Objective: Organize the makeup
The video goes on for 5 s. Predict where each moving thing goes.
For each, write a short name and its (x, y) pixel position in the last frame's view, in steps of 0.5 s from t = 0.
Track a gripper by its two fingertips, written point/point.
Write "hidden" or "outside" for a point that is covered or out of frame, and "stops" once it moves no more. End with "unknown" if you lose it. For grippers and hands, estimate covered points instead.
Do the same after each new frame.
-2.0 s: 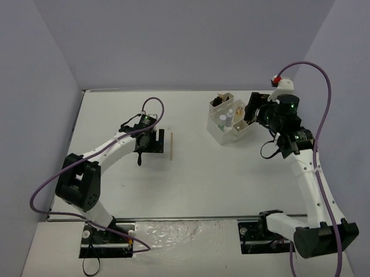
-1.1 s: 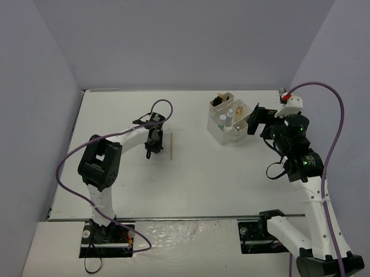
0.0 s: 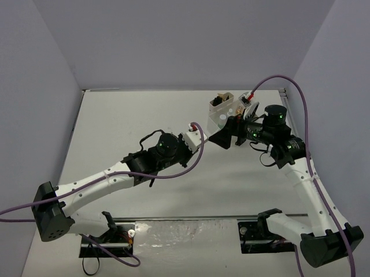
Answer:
thin white makeup brush: (205, 141) (209, 139) (209, 139) (214, 137) hidden hidden (242, 120) (242, 123) stops
robot's left gripper: (196, 148)/(197, 149) (200, 147)/(201, 148) (201, 147)/(202, 149) (181, 136)/(199, 152) (145, 153)/(167, 158) (144, 155)/(166, 158) (146, 157)/(167, 160) (150, 160)/(170, 162) (160, 150)/(176, 150) (168, 150)/(173, 150) (168, 154)/(169, 154)
robot's right gripper: (210, 138)/(222, 130) (211, 135)/(217, 132) (212, 134)/(213, 133) (229, 121)/(230, 120) (252, 110)/(254, 110) (248, 116)/(249, 116) (242, 115)/(247, 115) (233, 114)/(250, 114) (245, 114)/(269, 114) (251, 122)/(276, 123) (240, 126)/(263, 124)

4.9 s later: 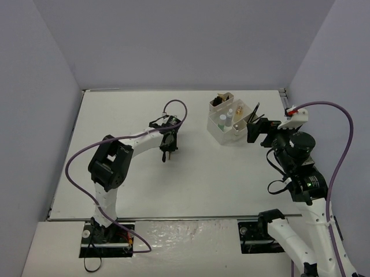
thin beige makeup stick: (170, 146) (192, 136) (203, 136) (212, 138) hidden hidden hidden hidden (239, 125) (238, 128) (238, 129)
robot's left gripper: (170, 150)/(171, 150) (182, 147)/(184, 148) (200, 147)/(201, 148) (206, 145)/(207, 146) (205, 141)/(210, 148) (172, 128)/(192, 141) (108, 132)/(133, 132) (104, 143)/(128, 144) (103, 143)/(128, 143) (97, 144)/(122, 144) (72, 152)/(101, 148)
robot's right gripper: (248, 123)/(273, 124) (223, 131)/(241, 126) (214, 136)/(226, 130) (215, 136)/(221, 133) (217, 135)/(218, 135) (241, 116)/(242, 116) (250, 115)/(251, 115) (245, 118)/(246, 118) (236, 117)/(248, 117) (249, 107)/(275, 109) (283, 136)/(313, 141)

